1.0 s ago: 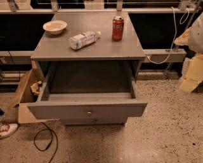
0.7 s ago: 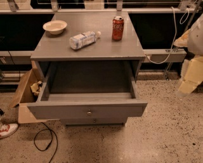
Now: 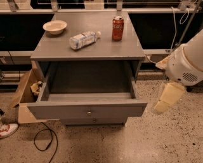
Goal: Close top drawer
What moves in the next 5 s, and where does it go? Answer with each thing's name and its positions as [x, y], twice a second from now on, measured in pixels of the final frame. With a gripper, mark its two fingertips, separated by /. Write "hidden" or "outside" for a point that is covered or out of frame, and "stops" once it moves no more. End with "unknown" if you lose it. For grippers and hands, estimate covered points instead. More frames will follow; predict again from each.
grey top drawer: [89, 90] [89, 90] [89, 90] [89, 90] [89, 90] [89, 90] [89, 90] [89, 90] [89, 90] [89, 86] [89, 81]
robot gripper with yellow fingers: [156, 65]/[154, 112] [154, 70]/[152, 117] [147, 85]/[145, 130] [141, 96]/[139, 133] [135, 111]/[135, 128] [132, 116]/[133, 119] [132, 116]/[133, 119] [128, 115]/[128, 118] [123, 114]/[124, 117] [120, 108]/[121, 112] [118, 102]/[119, 105]

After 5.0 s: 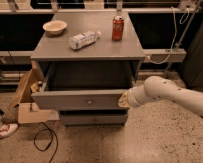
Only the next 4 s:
grey top drawer: [89, 81] [90, 77] [90, 73] [90, 72] [90, 72] [90, 71] [90, 69] stops
robot gripper with yellow fingers: [118, 102]/[119, 105] [116, 99]/[117, 102] [114, 93]/[115, 96] [115, 91]/[115, 94] [118, 87]/[118, 90] [118, 85]/[119, 88] [118, 83]/[119, 85] [120, 81]/[121, 84] [125, 81]/[125, 84]

